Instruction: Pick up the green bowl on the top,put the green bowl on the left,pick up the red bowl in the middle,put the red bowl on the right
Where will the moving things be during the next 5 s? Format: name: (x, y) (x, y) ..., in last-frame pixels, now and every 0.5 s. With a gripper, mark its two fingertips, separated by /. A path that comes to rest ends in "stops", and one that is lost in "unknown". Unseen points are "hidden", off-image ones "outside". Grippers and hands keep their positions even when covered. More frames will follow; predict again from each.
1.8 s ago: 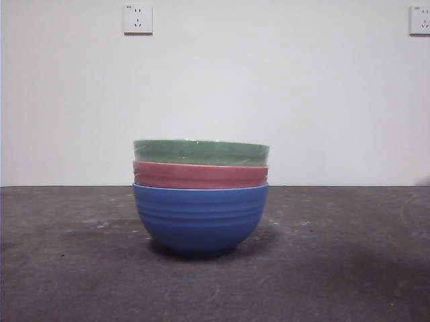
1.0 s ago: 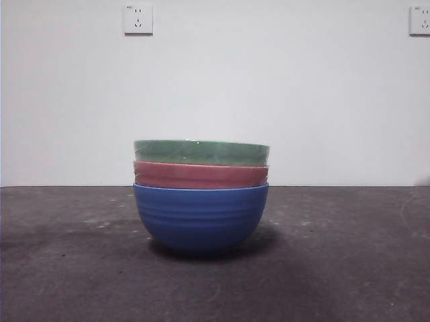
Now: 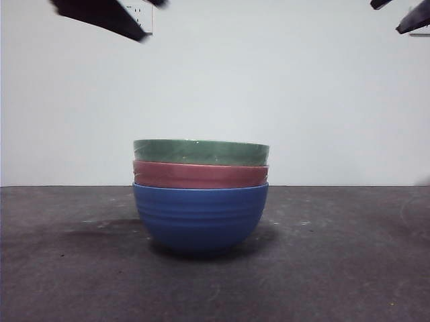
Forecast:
green bowl: (201, 176) (201, 176) (191, 170) (121, 84) (63, 145) (52, 216) stops
red bowl: (200, 197) (200, 197) (191, 195) (193, 196) (195, 197) (195, 197) (195, 197) (196, 197) (194, 197) (197, 175) (252, 108)
left gripper: (164, 5)/(144, 38) (211, 149)/(191, 151) (204, 142)/(196, 141) (144, 50)/(140, 48) (92, 120)/(88, 116) (82, 201)/(77, 196) (56, 22)/(31, 28) outside outside outside outside
right gripper: (373, 7)/(398, 31) (366, 11)/(391, 35) (366, 11)/(391, 35) (366, 11)/(391, 35) (366, 11)/(391, 35) (364, 11)/(389, 35) (270, 4)/(295, 22) (143, 105)/(173, 118) (146, 146)/(161, 150) (155, 146)/(161, 144) (215, 76)/(220, 74)

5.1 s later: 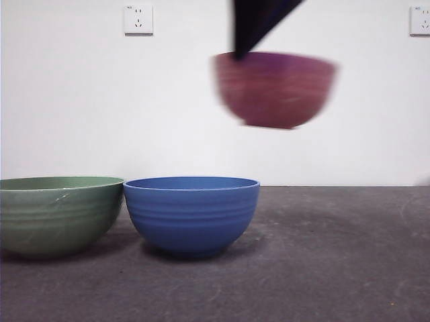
red bowl: (275, 90) (374, 183) (359, 210) (355, 215) stops
right gripper: (238, 58)/(243, 56) (325, 153)/(330, 151) (298, 169)/(323, 169) outside outside outside outside outside outside outside outside

